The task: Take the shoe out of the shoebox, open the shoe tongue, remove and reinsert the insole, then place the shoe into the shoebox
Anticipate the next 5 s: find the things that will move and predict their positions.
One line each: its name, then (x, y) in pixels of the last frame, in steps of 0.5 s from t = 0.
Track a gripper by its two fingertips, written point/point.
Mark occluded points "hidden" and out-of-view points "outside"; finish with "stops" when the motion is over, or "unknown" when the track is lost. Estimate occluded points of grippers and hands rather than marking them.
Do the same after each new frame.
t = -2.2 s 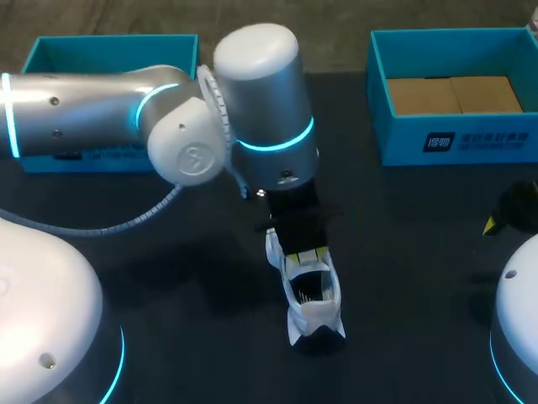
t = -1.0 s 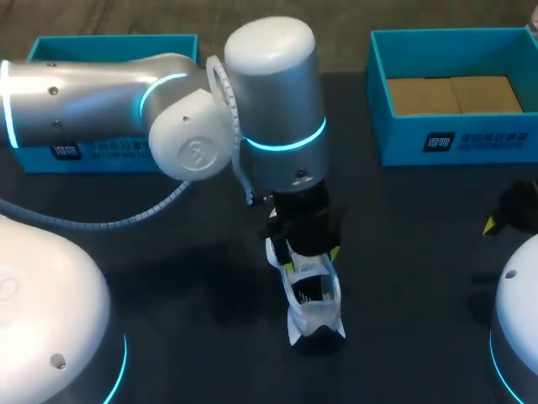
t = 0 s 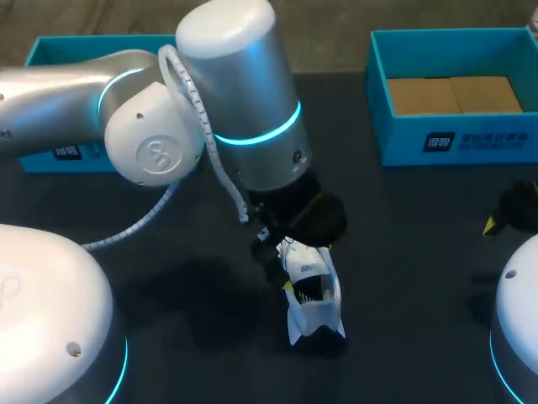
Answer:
white and beige sneaker: (305, 280) (305, 280) (305, 280) (305, 280) (305, 280) (305, 280) (306, 274) (290, 231) (269, 180) (227, 115) (210, 87)
robot's left gripper: (323, 247)/(291, 286) (312, 244)/(303, 292) (318, 276)/(328, 319) (314, 292)/(327, 334) (313, 300)/(326, 341) (321, 319)/(329, 345) (324, 330)/(326, 337) (314, 297)/(315, 304) (277, 221)/(278, 226) (230, 150)/(230, 156) (211, 120)/(211, 124)

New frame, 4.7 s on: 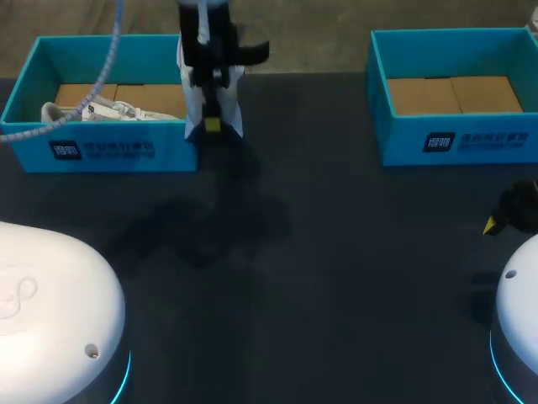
white and beige sneaker: (210, 88) (209, 86) (177, 56) (136, 31) (113, 16) (114, 13) (113, 11) (103, 12) (98, 18) (99, 20) (88, 38)
robot's left gripper: (213, 124)/(214, 129) (211, 120)/(211, 125) (165, 83)/(163, 87) (114, 50)/(112, 53) (89, 34)/(87, 37) (75, 30)/(70, 32) (72, 28)/(66, 31) (42, 20)/(35, 22) (28, 30)/(20, 30) (28, 22)/(21, 22) (18, 44)/(11, 44)

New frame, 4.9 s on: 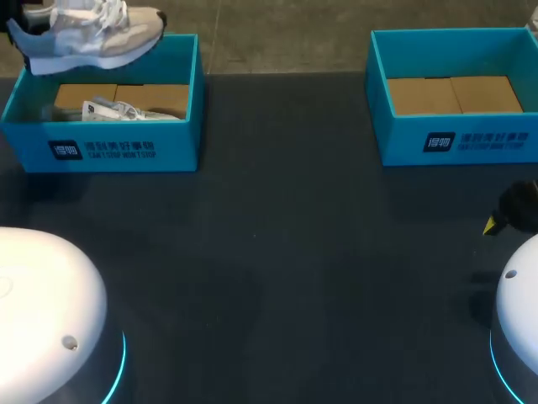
white and beige sneaker: (87, 35) (88, 50) (91, 49) (94, 47) (99, 50) (103, 55) (108, 60) (112, 65) (116, 71) (121, 76) (124, 82)
robot's left gripper: (19, 41)/(11, 40) (20, 49)/(13, 49) (24, 50)/(17, 49) (27, 47)/(20, 46) (34, 44)/(27, 43) (42, 49)/(36, 47) (45, 55)/(38, 53) (50, 61)/(44, 60) (54, 64)/(48, 62) (59, 73)/(53, 72) (64, 79)/(58, 78)

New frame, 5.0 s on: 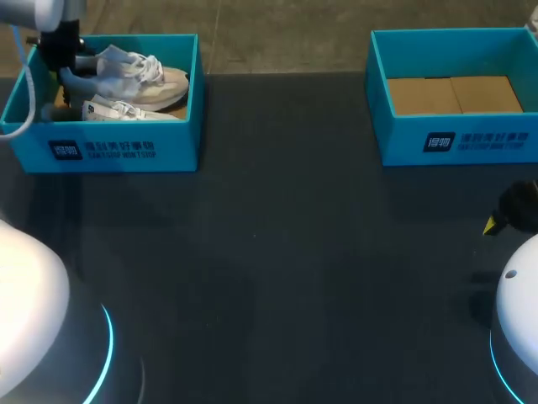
robot's left gripper: (64, 79)/(58, 78) (65, 84)/(59, 83) (71, 85)/(54, 82) (78, 68)/(47, 66) (79, 55)/(40, 57) (68, 57)/(26, 60) (58, 75)/(14, 77) (59, 87)/(15, 88) (62, 106)/(19, 105) (64, 115)/(23, 113) (67, 123)/(33, 121)

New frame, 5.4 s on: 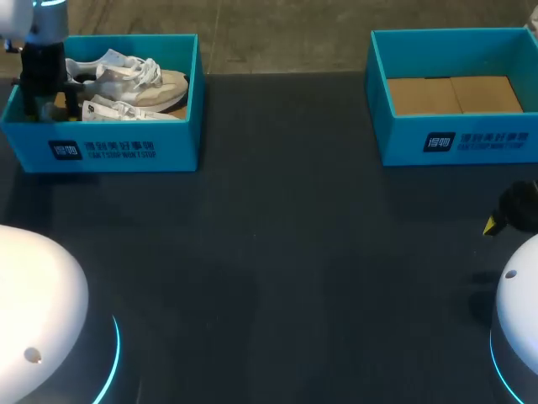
white sneaker with black logo: (113, 125) (113, 125) (116, 126) (111, 119) (106, 112) (98, 101) (87, 82) (77, 60) (80, 61) (94, 73) (124, 98)
robot's left gripper: (68, 127)/(39, 125) (68, 131)/(41, 130) (55, 132)/(46, 131) (53, 131)/(46, 131) (43, 124)/(37, 124) (34, 110)/(28, 110) (21, 90)/(15, 90) (3, 65)/outside outside (16, 78)/(9, 77) (42, 99)/(34, 98)

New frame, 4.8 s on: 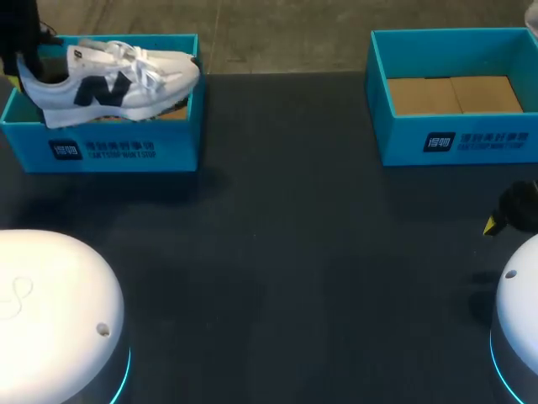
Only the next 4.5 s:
white sneaker with black logo: (109, 84) (146, 120) (175, 155) (198, 190) (214, 217) (232, 240) (242, 249) (264, 276) (280, 287) (286, 298)
robot's left gripper: (30, 89)/(23, 89) (64, 121)/(57, 120) (87, 153)/(80, 152) (111, 187)/(104, 186) (125, 213)/(117, 211) (148, 234)/(141, 233) (156, 238)/(149, 236) (178, 270)/(171, 268) (197, 276)/(191, 275) (203, 286)/(197, 285)

